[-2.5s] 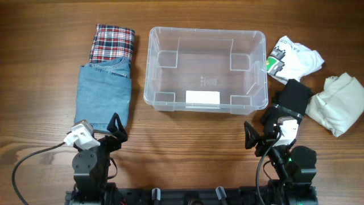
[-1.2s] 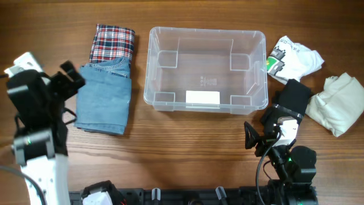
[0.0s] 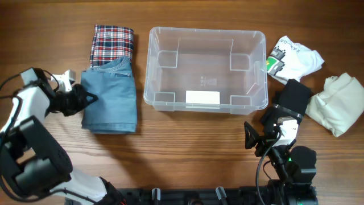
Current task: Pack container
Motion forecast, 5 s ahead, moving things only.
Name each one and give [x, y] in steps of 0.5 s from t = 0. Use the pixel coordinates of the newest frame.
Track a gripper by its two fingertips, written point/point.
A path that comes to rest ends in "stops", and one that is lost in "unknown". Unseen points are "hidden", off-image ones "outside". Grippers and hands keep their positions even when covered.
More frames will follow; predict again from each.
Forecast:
folded blue jeans: [110, 97] [146, 47] [197, 48] [228, 70] [220, 76] stops
folded plaid shirt: [110, 56] [110, 56] [110, 56] [110, 56] [110, 56] [110, 56] [112, 56] [116, 50] [134, 38] [178, 66] [172, 73]
robot's left gripper: [95, 99]/[96, 99] [110, 32]/[111, 31] [209, 49]/[211, 48] [222, 66]/[223, 65] [197, 53]/[211, 43] [69, 64]/[90, 50] [94, 60]/[113, 53] [108, 61]/[109, 61] [142, 29]/[144, 28] [186, 64]/[187, 64] [151, 62]/[173, 53]

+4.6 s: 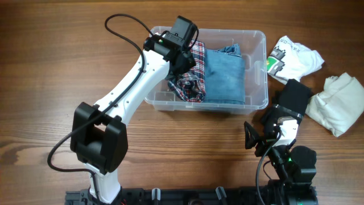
folded plaid shirt: [187, 71] [172, 73] stops
folded cream cloth: [337, 104] [337, 104] [337, 104] [337, 104] [337, 104] [337, 104] [337, 104] [337, 104] [337, 104] [337, 101] [338, 84]
robot's left gripper: [182, 67]/[183, 66] [152, 59]/[172, 51] [174, 68]/[174, 68] [172, 63]/[173, 63] [169, 70]/[170, 70] [164, 67]/[167, 67] [166, 66]/[175, 67] [82, 41]/[121, 30] [43, 63]/[83, 45] stops
robot's right gripper: [246, 125]/[272, 122] [246, 125]/[272, 122] [246, 125]/[272, 122] [246, 125]/[272, 122] [246, 125]/[272, 122] [246, 125]/[272, 122] [246, 125]/[272, 122] [246, 121]/[273, 118] [251, 96]/[276, 96] [313, 50]/[331, 70] [351, 99]/[361, 122]

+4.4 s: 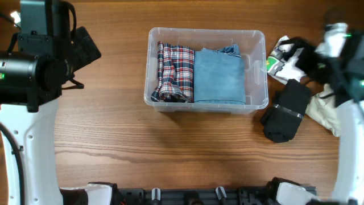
folded cream cloth: [337, 104] [338, 88] [339, 71] [316, 57] [201, 54] [178, 56] [179, 59] [180, 63] stops
white printed t-shirt: [293, 60] [293, 60] [293, 60] [293, 60] [293, 60] [293, 60] [293, 60] [293, 60] [293, 59] [299, 52] [233, 50]
robot's right gripper: [286, 46]/[307, 62] [354, 95]/[363, 119] [342, 110]/[345, 117] [324, 39]/[330, 40] [194, 46]/[199, 48] [198, 50]/[213, 54] [317, 54]/[332, 72] [302, 69]/[318, 86] [295, 63]/[305, 76] [304, 47]/[306, 50] [237, 49]/[239, 50]

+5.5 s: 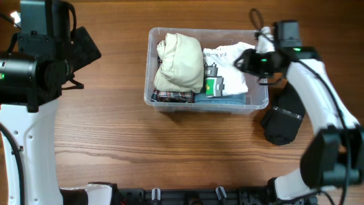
rolled black garment: [286, 113] [286, 113] [286, 113] [304, 79] [236, 70] [222, 69] stops
robot's left gripper: [43, 63]/[83, 45] [43, 63]/[83, 45] [43, 63]/[83, 45] [43, 63]/[83, 45] [43, 63]/[83, 45] [43, 63]/[83, 45] [43, 63]/[83, 45] [43, 63]/[83, 45] [43, 63]/[83, 45] [43, 63]/[83, 45] [35, 82]/[76, 62]
robot's right gripper: [239, 64]/[250, 68] [310, 77]/[330, 98] [286, 110]/[295, 123] [313, 80]/[314, 81] [230, 54]/[231, 54] [230, 57]/[242, 61] [235, 63]/[259, 72] [263, 96]/[300, 83] [251, 124]/[280, 118] [248, 125]/[276, 120] [248, 125]/[276, 120]

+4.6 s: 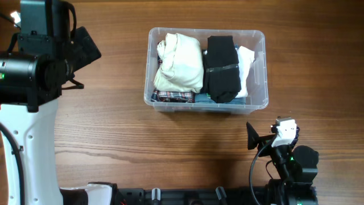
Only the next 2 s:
robot's left gripper: [43, 63]/[83, 45] [29, 77]/[70, 57] [92, 114]/[121, 109] [98, 121]/[125, 116] [98, 121]/[125, 116]

